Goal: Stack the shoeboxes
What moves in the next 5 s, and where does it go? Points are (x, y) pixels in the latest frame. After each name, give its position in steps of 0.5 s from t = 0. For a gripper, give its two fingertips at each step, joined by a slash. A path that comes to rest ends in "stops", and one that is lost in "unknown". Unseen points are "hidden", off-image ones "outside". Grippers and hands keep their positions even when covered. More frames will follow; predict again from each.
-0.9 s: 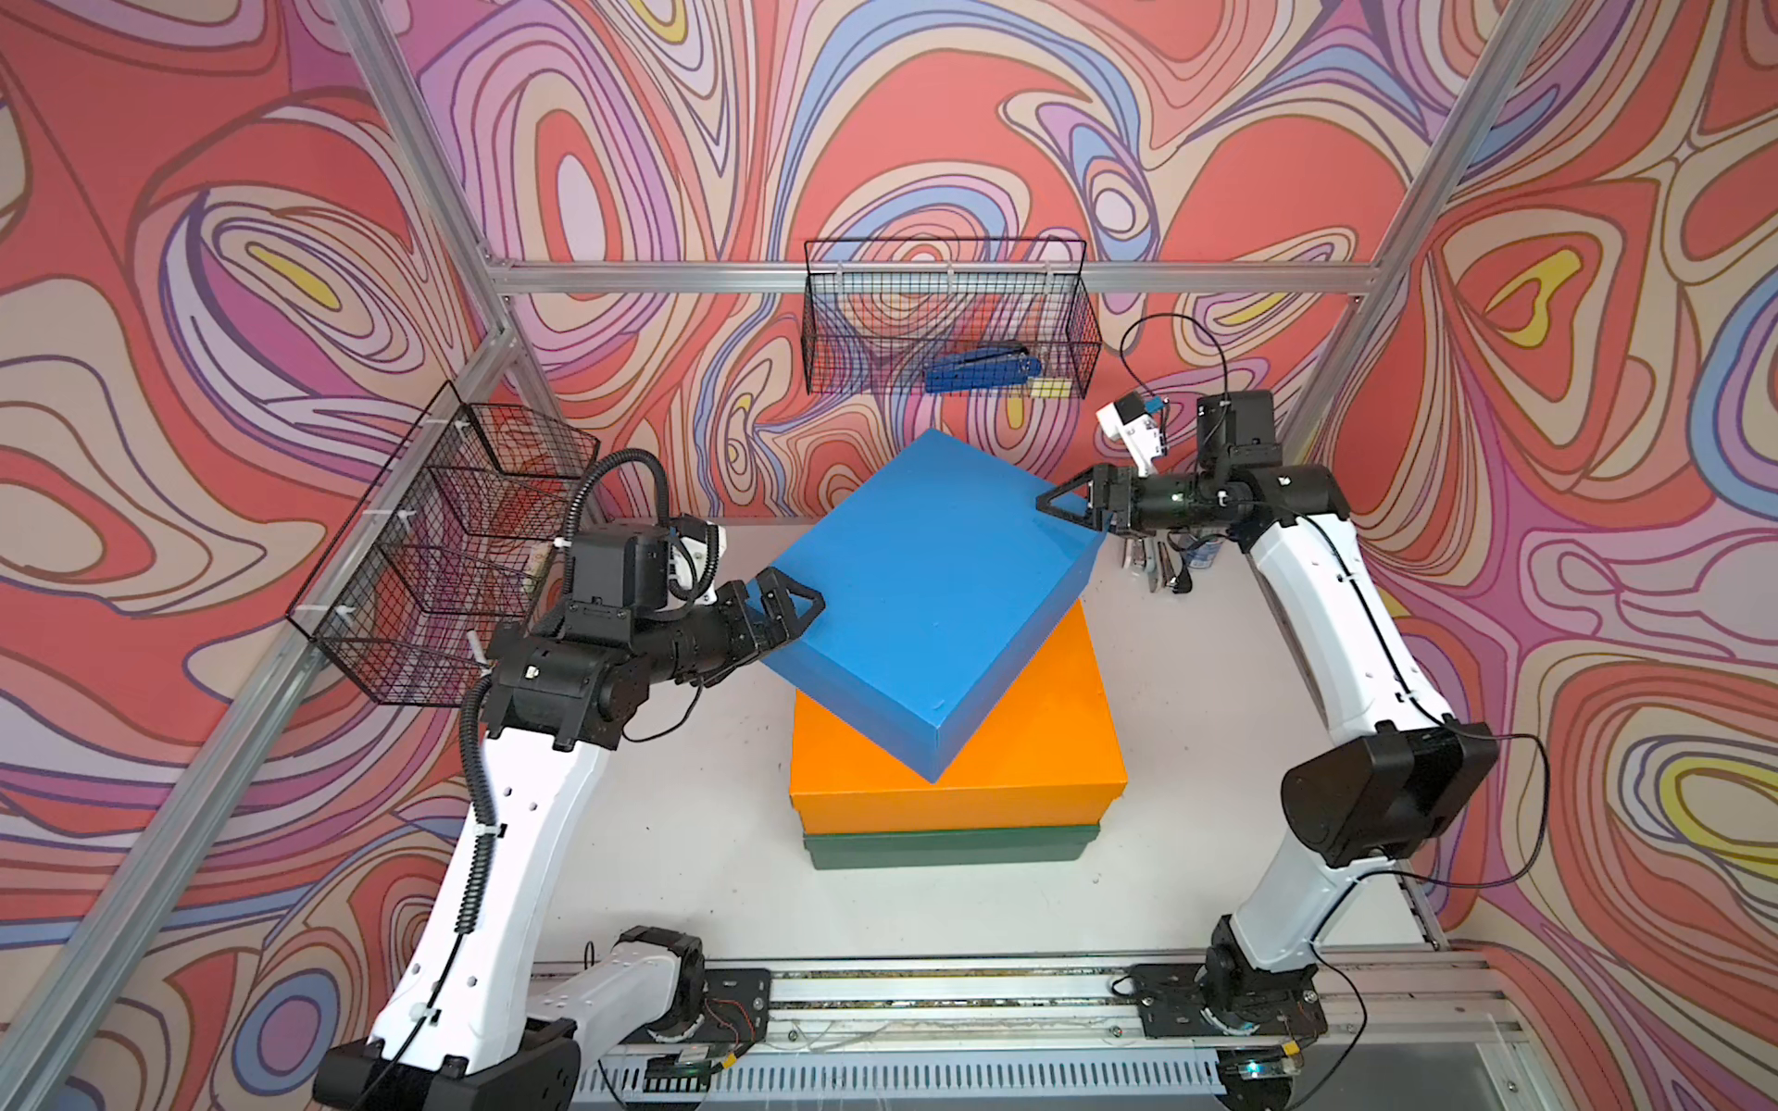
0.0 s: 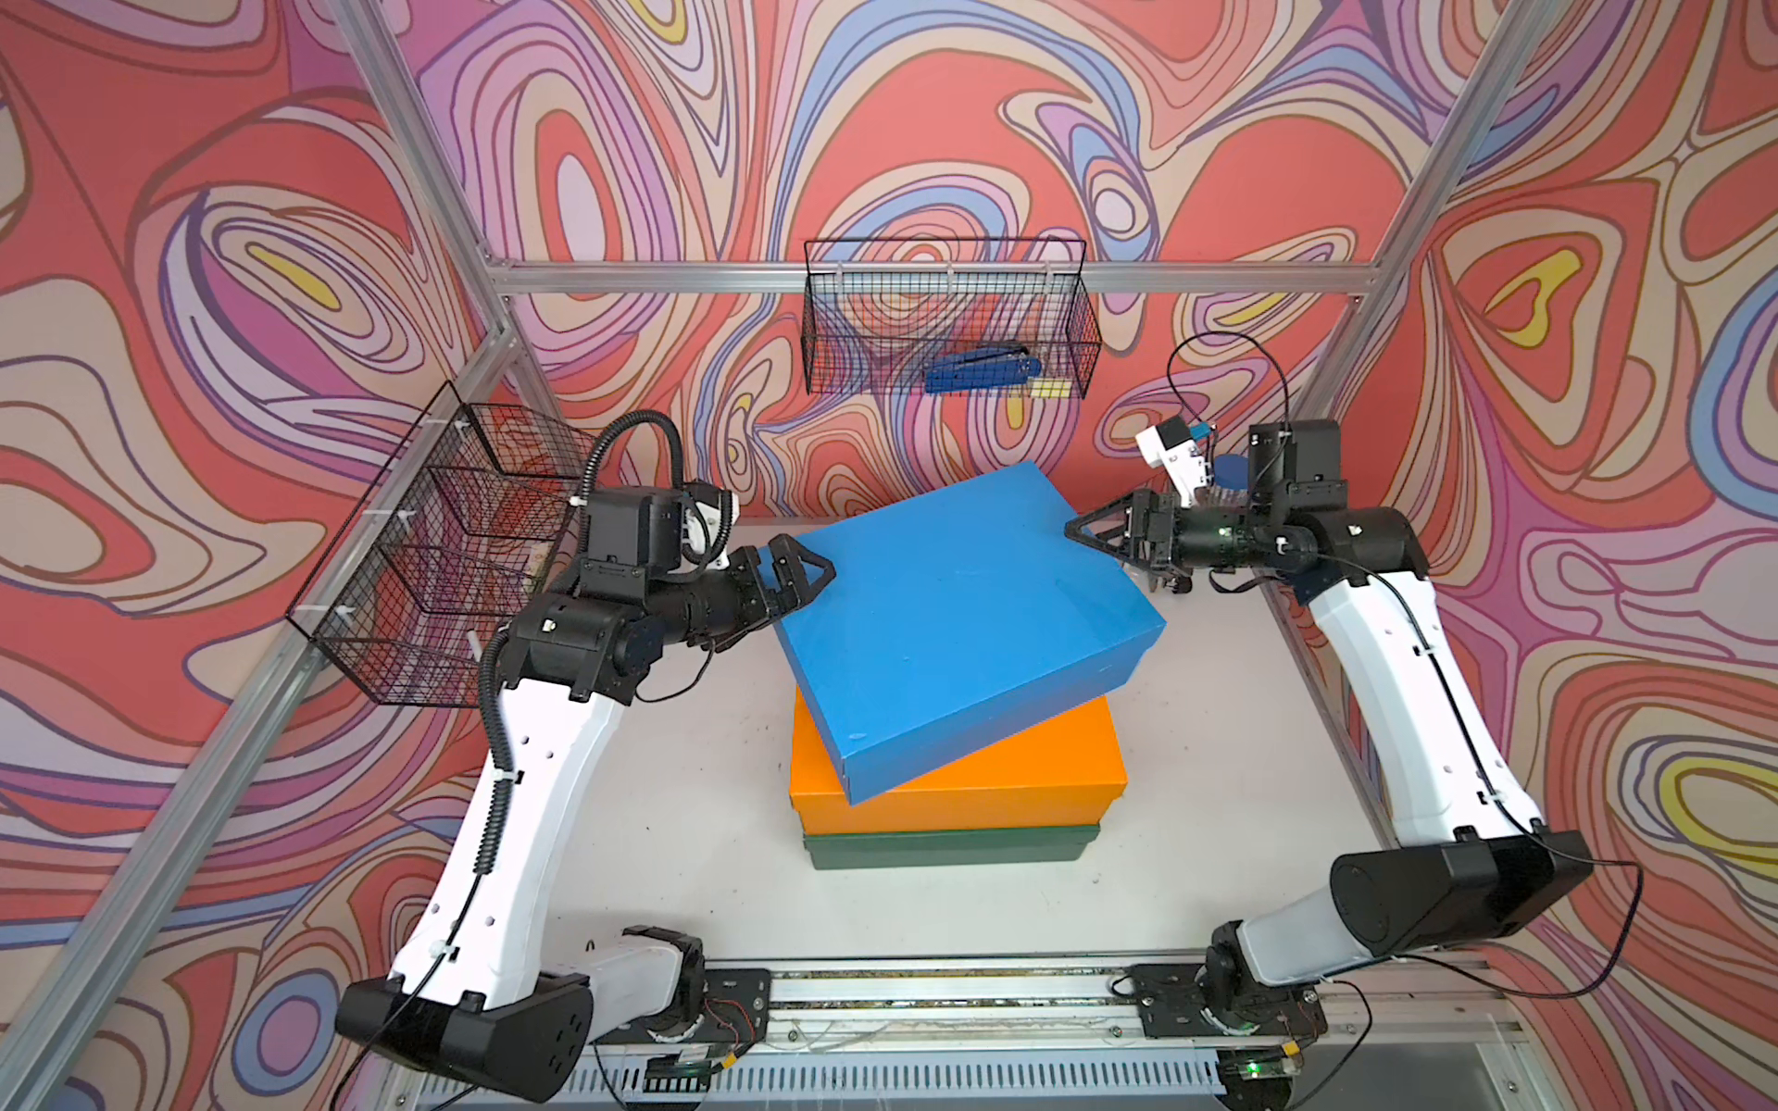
robot's left gripper: (774, 604)/(833, 569) (781, 587)/(841, 554) (791, 570)/(849, 538) (797, 569)/(856, 540) (800, 579)/(858, 552) (799, 584)/(858, 558) (779, 591)/(843, 570) (773, 611)/(837, 590) (747, 571)/(817, 551) (655, 606)/(733, 589) (671, 676)/(740, 665)
robot's right gripper: (1067, 530)/(1093, 544) (1078, 549)/(1106, 566) (1082, 573)/(1113, 592) (1076, 586)/(1119, 604) (1072, 604)/(1112, 622) (1074, 614)/(1114, 635) (1069, 600)/(1117, 621) (1065, 597)/(1113, 617) (1086, 553)/(1141, 574) (1151, 529)/(1220, 548) (1136, 652)/(1202, 663)

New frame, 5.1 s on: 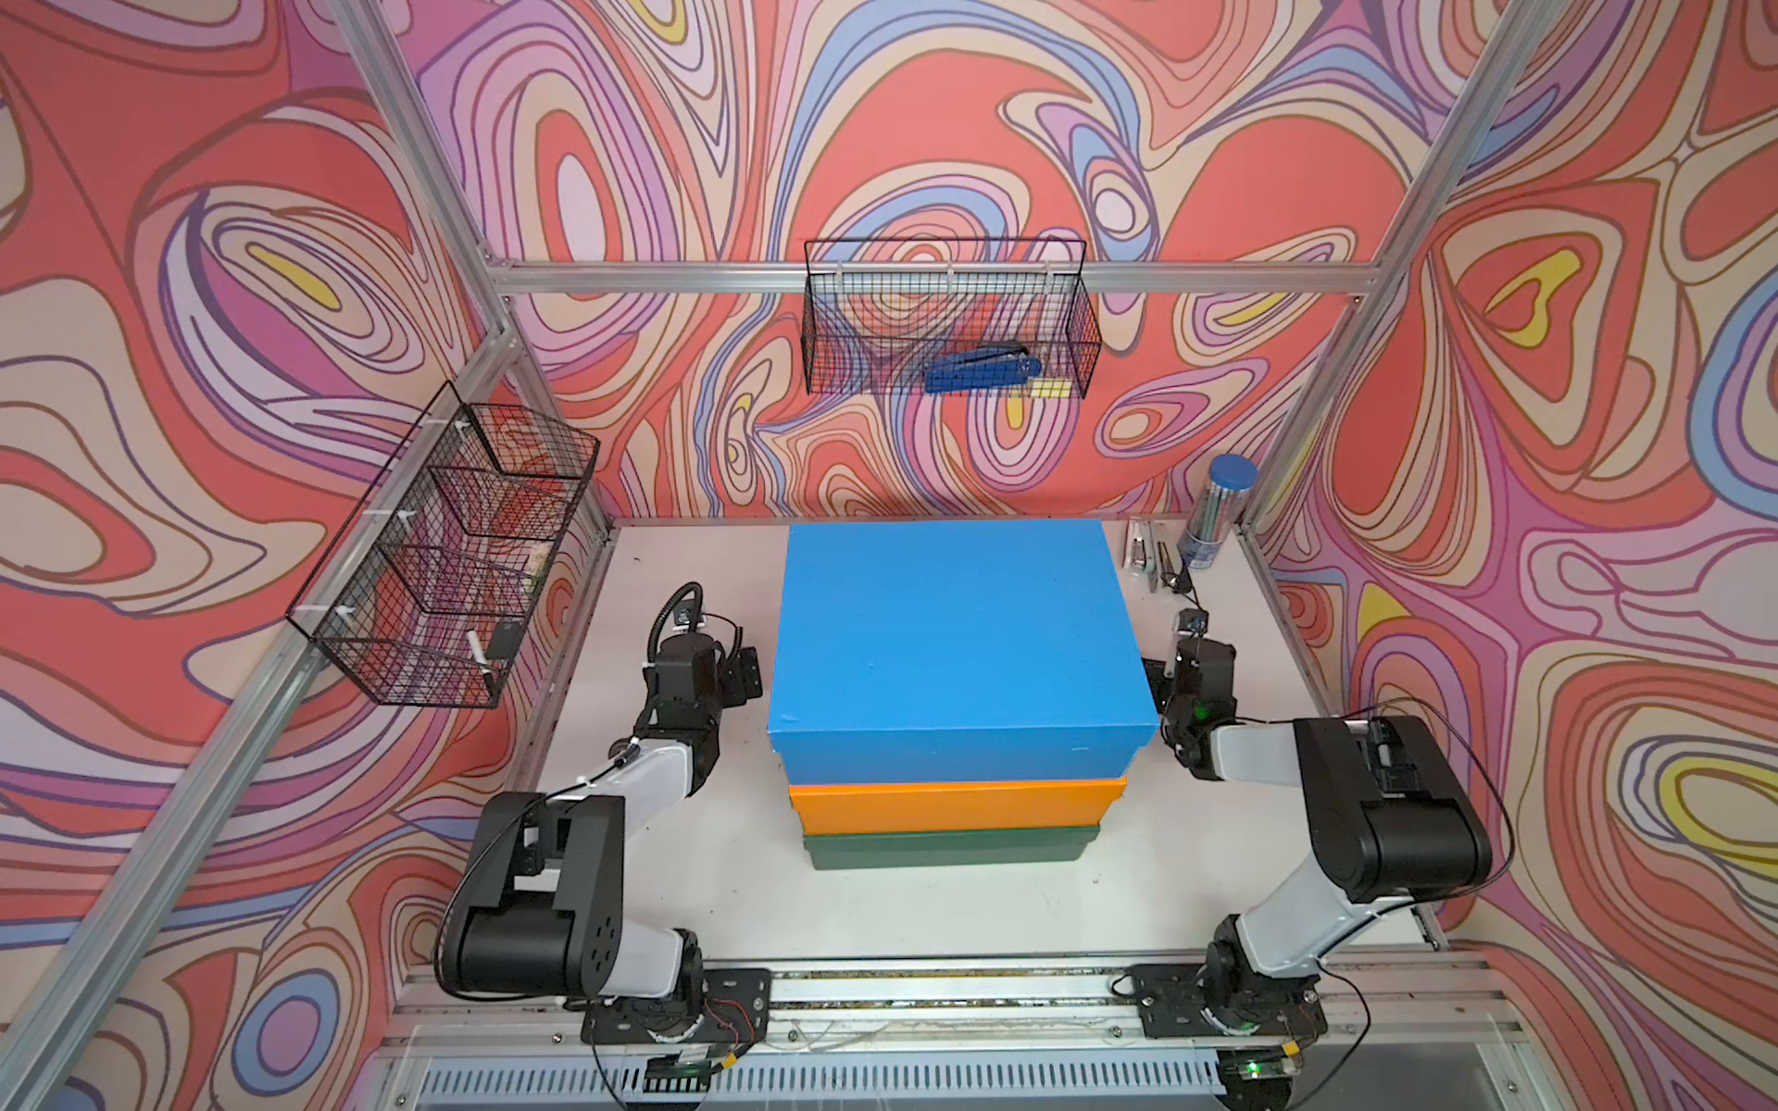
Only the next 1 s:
robot's left gripper: (675, 660)/(743, 651) (683, 697)/(750, 695) (685, 676)/(754, 675)

